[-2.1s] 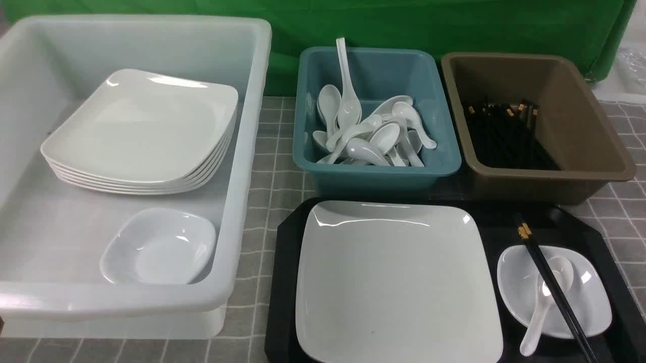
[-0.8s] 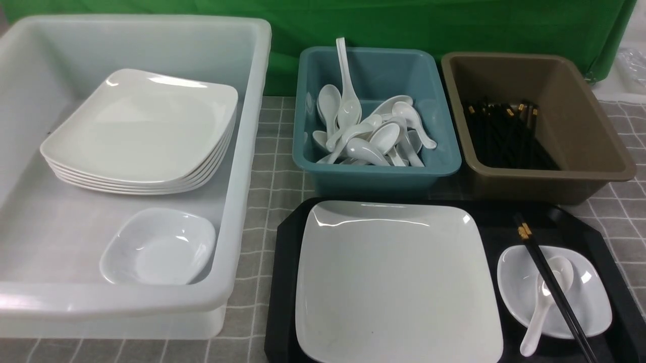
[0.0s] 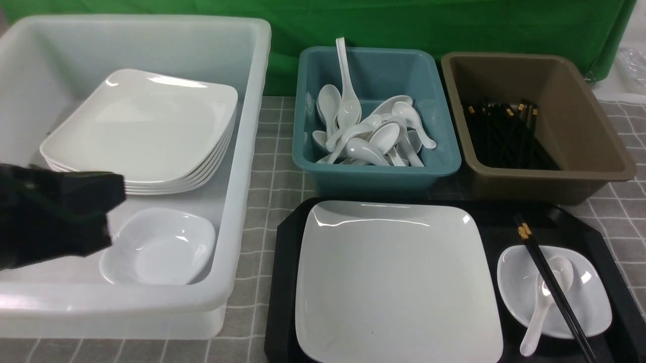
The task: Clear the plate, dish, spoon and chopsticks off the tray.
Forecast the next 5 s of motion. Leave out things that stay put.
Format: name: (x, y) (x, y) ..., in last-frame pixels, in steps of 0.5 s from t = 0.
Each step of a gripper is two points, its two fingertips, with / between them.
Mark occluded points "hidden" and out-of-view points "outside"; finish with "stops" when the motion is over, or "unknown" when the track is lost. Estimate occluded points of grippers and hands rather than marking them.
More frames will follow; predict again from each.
black chopsticks with gold bands: (556, 290) (556, 290) (556, 290) (556, 290) (555, 279) (549, 221) (543, 164) (539, 131) (540, 135) hidden hidden
white soup spoon: (547, 299) (547, 299) (547, 299) (547, 299) (546, 298) (541, 293) (535, 287) (532, 283) (532, 283) (532, 283) (538, 282)
robot's left gripper: (102, 188)/(103, 188) (171, 210)/(172, 210) (202, 214)/(203, 215) (144, 196)/(144, 196) (130, 196)/(130, 197) (129, 196)/(130, 197) (122, 173)/(123, 173) (91, 99)/(92, 100) (113, 150)/(114, 151) (111, 163)/(112, 164) (113, 168)/(114, 169)
robot's right gripper: outside outside outside (539, 263)/(568, 258) (539, 275)/(567, 272) (546, 279)/(555, 278) (553, 245)/(562, 243) (525, 57)/(533, 59) (525, 62)/(552, 65) (508, 214)/(522, 201) (500, 267)/(517, 236)

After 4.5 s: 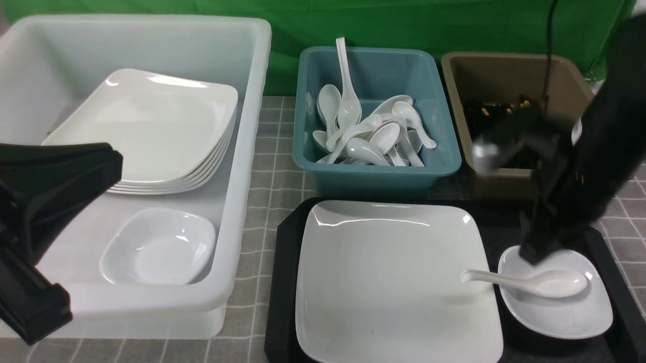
white soup spoon: (532, 283) (538, 282) (544, 280) (543, 238) (435, 116) (386, 137) stops
small white dish: (556, 291) (552, 289) (548, 287) (551, 289) (551, 289) (551, 289) (551, 289) (551, 289) (428, 225) (223, 117) (135, 181)
robot's left gripper: (111, 163)/(112, 164) (113, 168)/(114, 169) (115, 174)/(116, 175) (116, 175)/(116, 175) (76, 91)/(77, 92) (93, 119)/(94, 119) (94, 131)/(95, 131) (103, 148)/(103, 149) (103, 148)/(103, 149) outside outside
robot's right gripper: (508, 214)/(522, 201) (500, 267)/(517, 236) (500, 261)/(510, 241) (524, 256)/(535, 235) (433, 20)/(457, 17) (403, 75)/(434, 66) (499, 284)/(525, 258) (482, 309)/(502, 280) (504, 272)/(509, 266) (292, 94)/(297, 88) (54, 167)/(57, 160)

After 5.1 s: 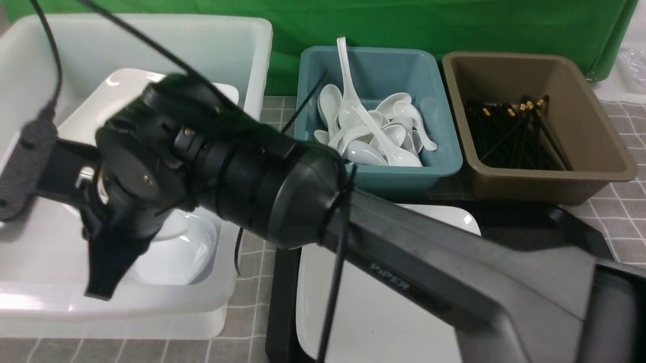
small white dish: (127, 205) (145, 218) (152, 231) (155, 241) stops
large white square plate: (398, 282) (398, 282) (398, 282) (398, 282) (398, 282) (398, 282) (398, 282) (398, 281) (400, 276) (404, 273) (411, 276)
robot's left gripper: outside outside outside outside (121, 293)/(122, 294) outside (322, 324)/outside (328, 325)/outside (330, 330)/outside (342, 345)/outside (364, 354)/(364, 358)
robot's right gripper: (71, 196)/(74, 189) (98, 208)/(102, 199) (110, 235)/(127, 200) (150, 86)/(164, 67) (460, 178)/(466, 172) outside outside outside outside outside outside

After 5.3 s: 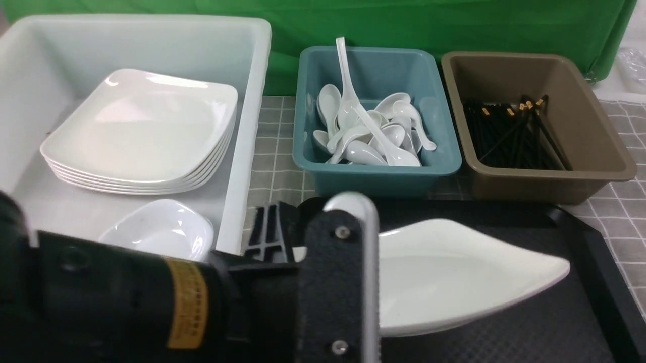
large white square plate: (416, 278) (275, 116) (133, 52) (127, 117) (142, 122) stops
robot's left gripper: (345, 334)/(345, 339) (262, 173)/(263, 177) (104, 89)/(107, 92) (136, 131)/(138, 133) (164, 156)/(165, 158) (169, 156)/(177, 169) (160, 112)/(194, 137) (82, 73)/(83, 74) (42, 155)/(43, 156) stops
robot's right gripper: outside outside (563, 104)/(565, 103) (562, 132)/(564, 130) (562, 135)/(565, 132) (559, 161)/(562, 158) (558, 177)/(561, 174) (557, 179)/(562, 173) (555, 181)/(564, 171) (627, 134)/(640, 127) outside

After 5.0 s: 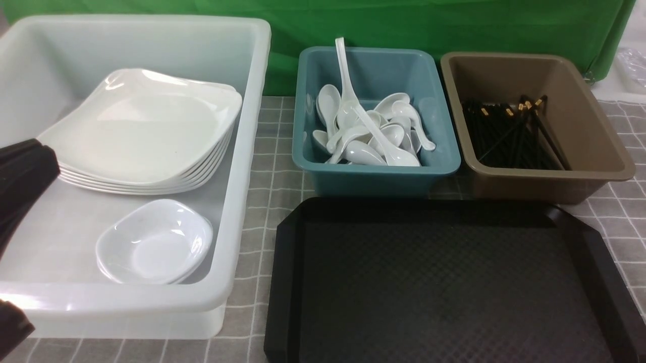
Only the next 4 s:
robot's left gripper: (43, 157)/(45, 158) (44, 158)/(45, 159) (44, 158)/(45, 159) (44, 158)/(45, 159) (27, 152)/(28, 152) outside outside stops

